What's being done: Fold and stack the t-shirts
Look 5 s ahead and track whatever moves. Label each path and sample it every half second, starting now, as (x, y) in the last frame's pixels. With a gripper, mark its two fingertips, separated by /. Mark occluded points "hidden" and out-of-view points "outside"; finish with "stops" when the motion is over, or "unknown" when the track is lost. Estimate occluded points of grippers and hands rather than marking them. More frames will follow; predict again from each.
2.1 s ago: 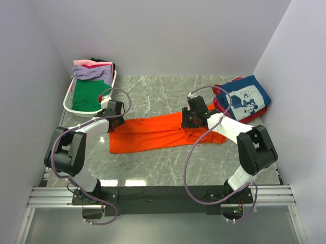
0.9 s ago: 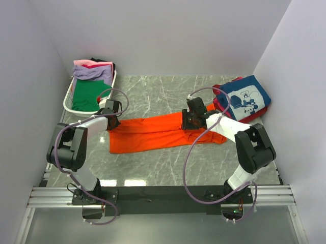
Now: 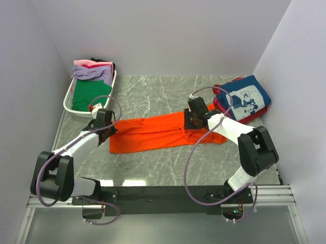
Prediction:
orange t-shirt: (169, 131) (169, 131) (169, 131) (168, 131) (168, 132) (168, 133) (168, 132) (168, 132) (165, 133) (161, 133) (162, 135)
robot's left gripper: (112, 130)/(112, 130) (111, 134)/(111, 134) (111, 136)/(111, 136) (111, 136)/(111, 136) (111, 135)/(111, 135) (107, 137)/(112, 134) (125, 129)/(131, 127) (134, 130)/(140, 128) (131, 139)/(136, 137) (144, 152)/(150, 150) (139, 152)/(145, 150)
robot's right gripper: (184, 127)/(190, 127) (177, 123)/(182, 122) (170, 125)/(175, 124) (165, 127)/(170, 126) (165, 136)/(169, 134) (168, 134)/(172, 132) (178, 127)/(184, 126) (191, 129)/(197, 130) (183, 120)/(189, 120) (175, 107)/(180, 107) (181, 105)/(187, 105)

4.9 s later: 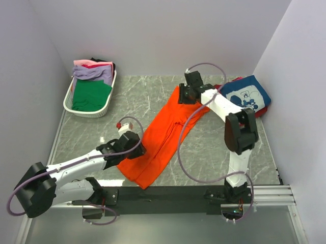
orange t-shirt: (161, 135) (162, 136) (164, 136) (166, 131) (166, 130) (166, 130) (166, 130) (165, 128) (164, 125) stops
robot's left gripper: (139, 152)/(146, 150) (143, 158)/(149, 158) (149, 163)/(154, 162) (168, 161)/(173, 161) (166, 131)/(172, 131) (152, 121)/(157, 120) (151, 121)/(155, 120) (151, 116)/(155, 115) (153, 109)/(157, 108) (146, 111)/(156, 109) (131, 145)/(145, 142)
robot's right gripper: (179, 103)/(185, 103) (185, 115)/(191, 115) (182, 115)/(188, 116) (171, 102)/(176, 102) (171, 97)/(176, 98) (176, 98)/(182, 99) (173, 113)/(179, 113) (171, 112)/(176, 112) (171, 107)/(177, 107) (176, 108)/(182, 109) (174, 138)/(181, 137)

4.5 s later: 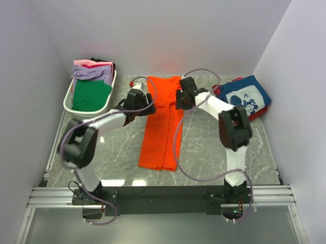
orange t-shirt: (164, 123) (164, 123) (164, 123) (164, 123) (164, 123) (164, 124) (165, 124) (165, 125) (166, 120) (166, 113) (166, 109)
robot's left gripper: (145, 111)/(156, 109) (131, 146)/(144, 144) (132, 161)/(144, 159) (133, 164)/(144, 163) (137, 166)/(145, 165) (144, 166)/(144, 166) (147, 171)/(147, 171) (153, 170)/(153, 170) (153, 151)/(153, 151) (152, 123)/(152, 123) (152, 113)/(152, 113)
robot's right gripper: (176, 109)/(183, 109) (174, 141)/(181, 140) (170, 160)/(177, 160) (173, 168)/(180, 168) (171, 170)/(178, 170) (174, 170)/(174, 170) (180, 172)/(180, 172) (181, 172)/(181, 172) (177, 149)/(177, 149) (176, 125)/(176, 125) (178, 114)/(178, 114)

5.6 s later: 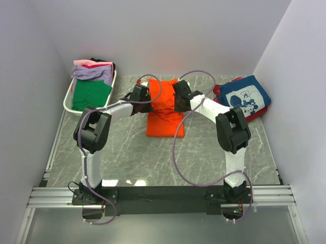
orange t-shirt: (166, 108) (166, 108) (166, 109) (167, 111) (168, 113) (168, 118) (168, 118) (168, 118) (168, 119) (169, 120) (171, 122)
robot's left gripper: (152, 110)/(152, 110) (140, 104)/(151, 102) (158, 120)/(168, 119) (165, 131)/(175, 131) (169, 138)/(179, 139) (165, 135)/(178, 138) (148, 146)/(162, 147) (146, 148)/(159, 148) (150, 147)/(159, 147) (155, 147)/(159, 147) (157, 149)/(157, 149)
robot's right gripper: (178, 111)/(178, 111) (178, 106)/(186, 106) (165, 106)/(172, 106) (160, 109)/(167, 109) (162, 105)/(169, 105) (170, 107)/(179, 107) (183, 131)/(192, 131) (183, 141)/(192, 141) (183, 144)/(192, 145) (185, 146)/(188, 146) (187, 150)/(187, 150)

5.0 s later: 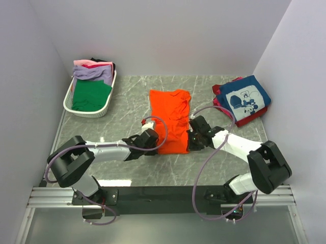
orange t-shirt: (171, 122) (172, 130) (173, 139) (173, 145) (173, 144) (173, 141) (173, 140) (173, 139) (173, 135) stops
robot's left gripper: (157, 150)/(157, 150) (157, 159)/(157, 159) (158, 164)/(158, 164) (155, 169)/(155, 169) (154, 156)/(154, 156) (154, 139)/(154, 139) (154, 130)/(154, 130) (155, 127)/(155, 127) (151, 120)/(157, 120) (148, 108)/(160, 108) (157, 124)/(167, 123)
robot's right gripper: (188, 150)/(188, 150) (189, 160)/(189, 160) (191, 167)/(191, 167) (192, 171)/(192, 171) (191, 154)/(191, 154) (190, 140)/(190, 140) (189, 129)/(189, 129) (187, 126)/(187, 126) (185, 119)/(189, 118) (186, 109)/(196, 109) (172, 125)/(179, 124)

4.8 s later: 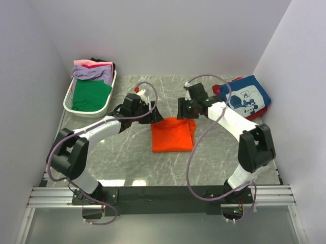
orange t-shirt: (173, 134) (173, 134) (173, 134) (173, 134) (173, 134) (173, 134) (173, 133) (175, 129) (190, 114) (217, 95) (236, 85)
robot's left gripper: (153, 120)/(163, 119) (160, 124)/(169, 123) (159, 120)/(169, 119) (161, 119)/(171, 120) (151, 139)/(162, 140) (153, 138)/(163, 139) (156, 136)/(166, 137) (154, 137)/(165, 137) (145, 134)/(156, 134) (145, 135)/(155, 135) (145, 137)/(156, 136)
robot's right gripper: (177, 119)/(185, 118) (170, 121)/(177, 120) (171, 120)/(179, 119) (183, 118)/(194, 119) (187, 134)/(197, 136) (184, 135)/(193, 138) (176, 133)/(183, 135) (182, 133)/(182, 133) (194, 107)/(194, 107) (220, 90)/(220, 90) (241, 82)/(241, 82)

